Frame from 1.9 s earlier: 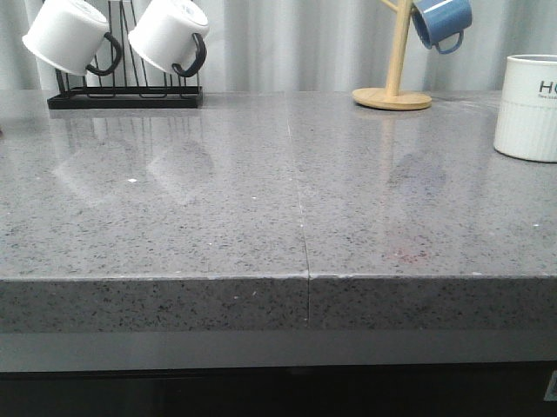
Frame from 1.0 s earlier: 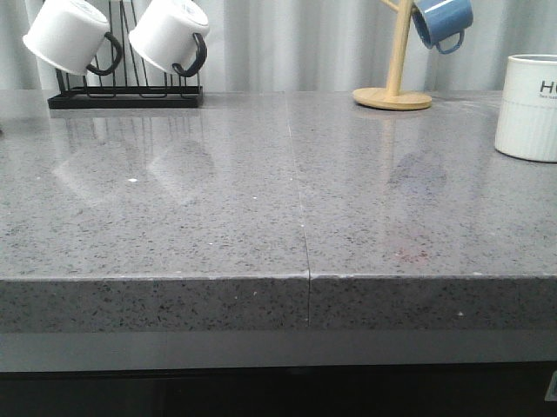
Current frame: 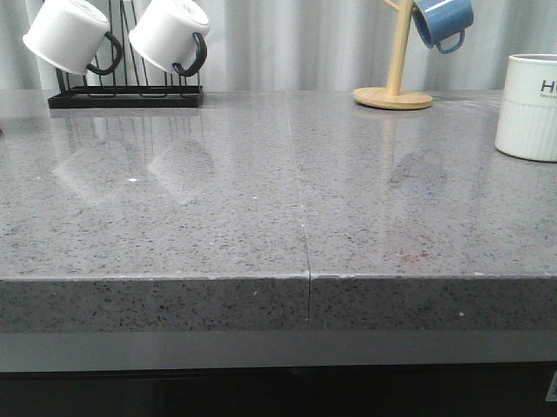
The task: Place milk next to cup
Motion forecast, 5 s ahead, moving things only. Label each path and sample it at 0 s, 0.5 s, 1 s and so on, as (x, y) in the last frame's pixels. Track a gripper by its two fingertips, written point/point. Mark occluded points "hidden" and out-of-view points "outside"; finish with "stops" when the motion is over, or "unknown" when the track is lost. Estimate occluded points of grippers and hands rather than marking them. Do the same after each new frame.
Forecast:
white HOME mug: (547, 108) (547, 108) (547, 106) (547, 103) (438, 76) (330, 99) (307, 114) (305, 119) stops
robot's right gripper: outside outside outside outside (494, 82)/(498, 82) (362, 112)/(365, 112) (354, 132)/(372, 131) (453, 124)/(471, 124) outside outside outside

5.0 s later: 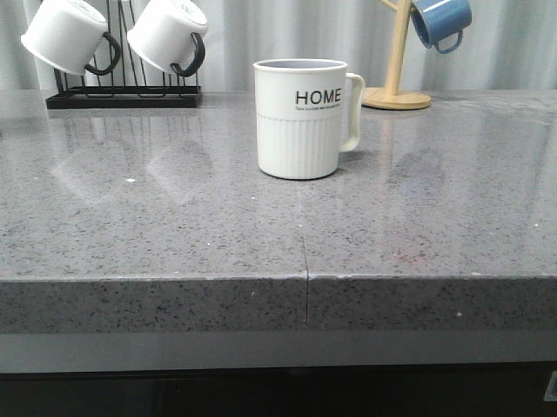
blue and white milk carton: hidden hidden hidden hidden hidden hidden hidden (47, 26) (158, 61) (201, 80) (206, 83)
robot's left gripper: outside outside outside outside outside outside/(21, 69) outside (32, 20)/(79, 15) (209, 50)/(250, 45) (252, 74)/(294, 70) (231, 82)/(294, 67)

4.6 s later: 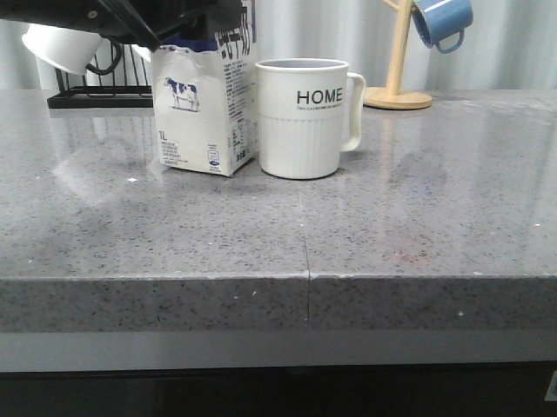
robot's left gripper: (252, 74)/(294, 70) (235, 82)/(299, 67) (191, 60)/(257, 43) outside outside outside outside outside outside stops

